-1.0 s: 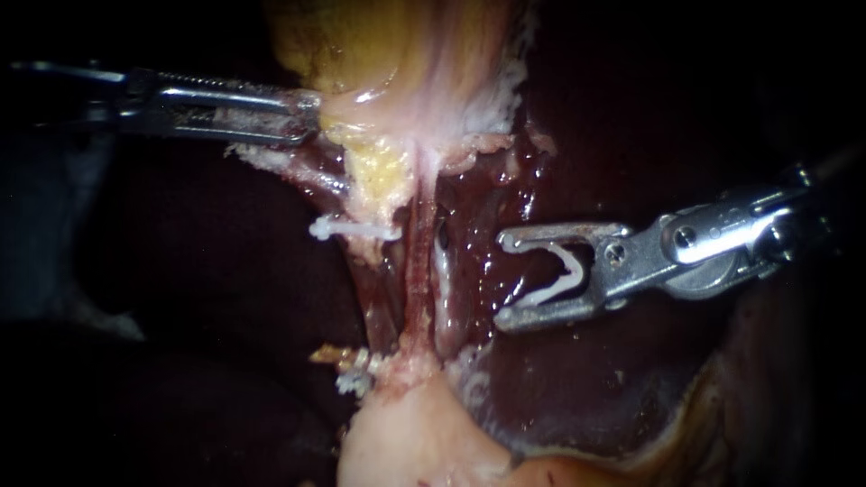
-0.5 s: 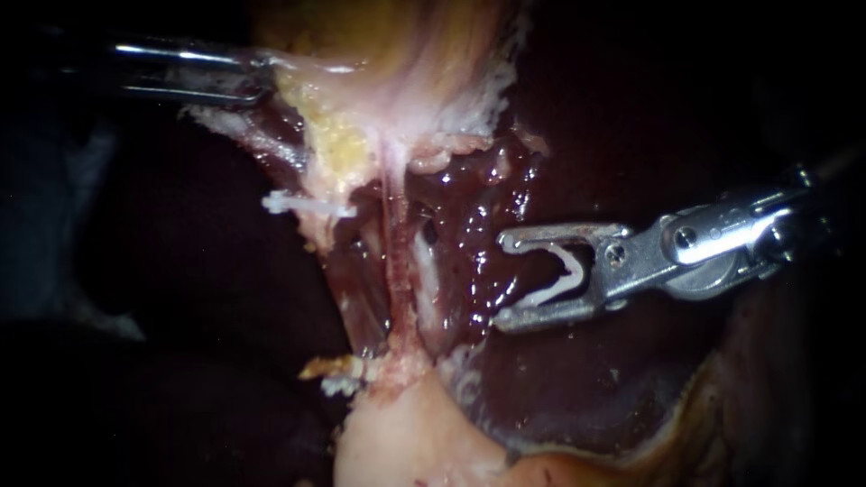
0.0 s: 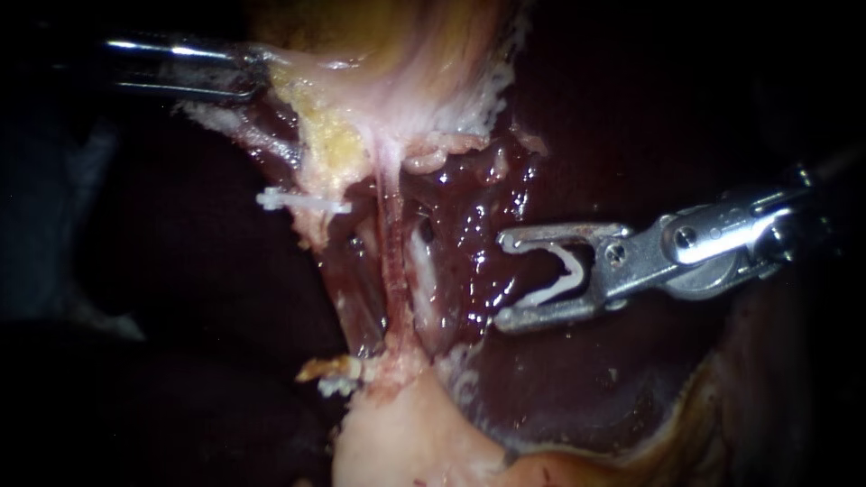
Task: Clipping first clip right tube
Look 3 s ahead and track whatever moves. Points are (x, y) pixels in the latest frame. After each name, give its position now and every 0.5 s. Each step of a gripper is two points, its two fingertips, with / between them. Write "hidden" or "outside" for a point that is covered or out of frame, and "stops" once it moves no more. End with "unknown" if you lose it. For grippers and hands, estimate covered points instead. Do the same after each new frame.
white plastic clip: (556, 276) (530, 287) (488, 302) (445, 317) (402, 333) (399, 356) (398, 371)
right gripper: (501, 239)/(497, 321) (478, 253)/(471, 330) (433, 271)/(428, 346) (389, 290)/(385, 362) (345, 308)/(342, 377) (337, 334)/(338, 403) (333, 349)/(336, 418)

